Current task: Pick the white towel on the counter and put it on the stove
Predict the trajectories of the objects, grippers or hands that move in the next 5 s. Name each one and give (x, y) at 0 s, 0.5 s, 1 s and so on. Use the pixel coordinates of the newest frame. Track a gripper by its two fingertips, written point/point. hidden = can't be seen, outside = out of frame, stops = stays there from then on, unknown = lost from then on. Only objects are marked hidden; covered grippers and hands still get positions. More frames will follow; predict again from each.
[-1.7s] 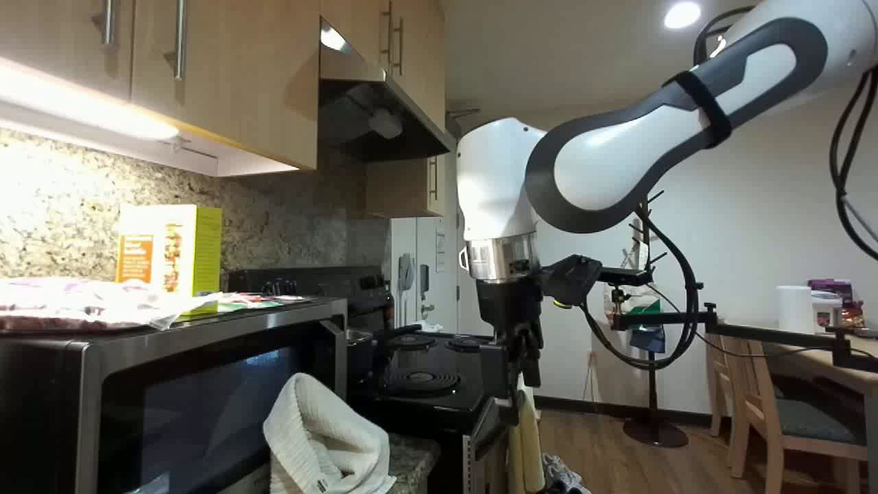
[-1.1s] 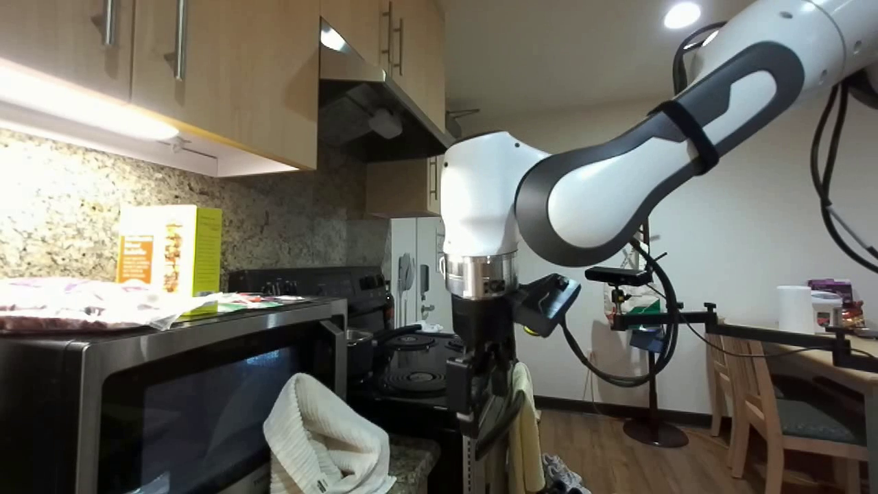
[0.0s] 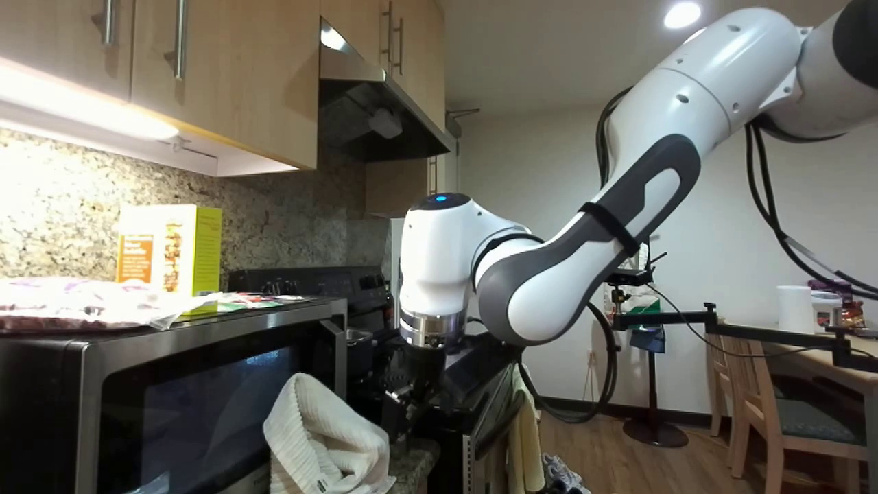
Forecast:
white towel: (324, 443) (324, 443) (324, 443) (324, 443) (324, 443) (324, 444) (324, 445) (324, 449) (342, 445) (387, 433) (407, 426)
gripper: (445, 412)/(405, 446) (421, 422)/(382, 453) (404, 430)/(364, 461) (399, 417)/(360, 449) (397, 432)/(358, 465) (384, 422)/(346, 453) (370, 446)/(349, 465) (360, 464)/(356, 467) (361, 463)/(357, 467) (419, 380)/(416, 383) (423, 374)/(420, 377)

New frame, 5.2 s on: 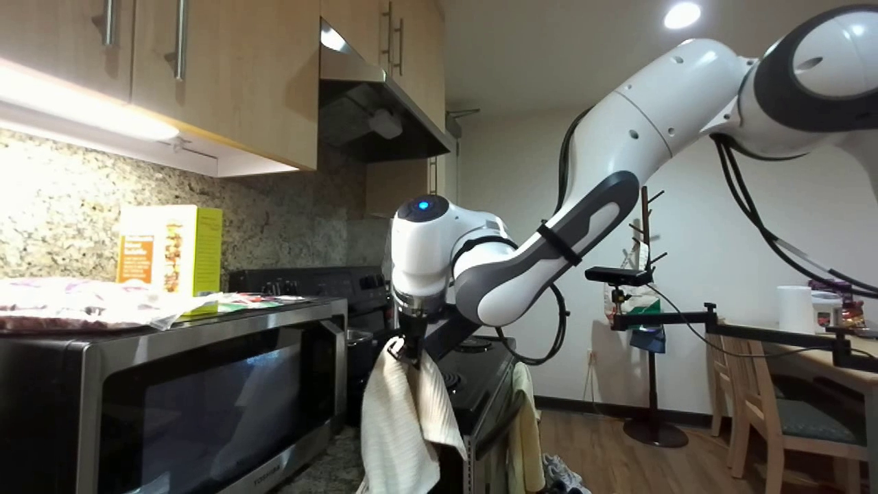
white towel: (406, 425) (428, 350) (446, 348) (464, 352) (465, 361) (460, 362) stops
gripper: (420, 361)/(417, 364) (448, 291)/(445, 292) (464, 277)/(461, 278) (485, 295)/(482, 297) (481, 317)/(478, 318) (471, 306)/(462, 312) (469, 278)/(446, 290) (456, 278)/(427, 295) (459, 311)/(428, 328) (468, 390)/(432, 409) (470, 462)/(429, 487)

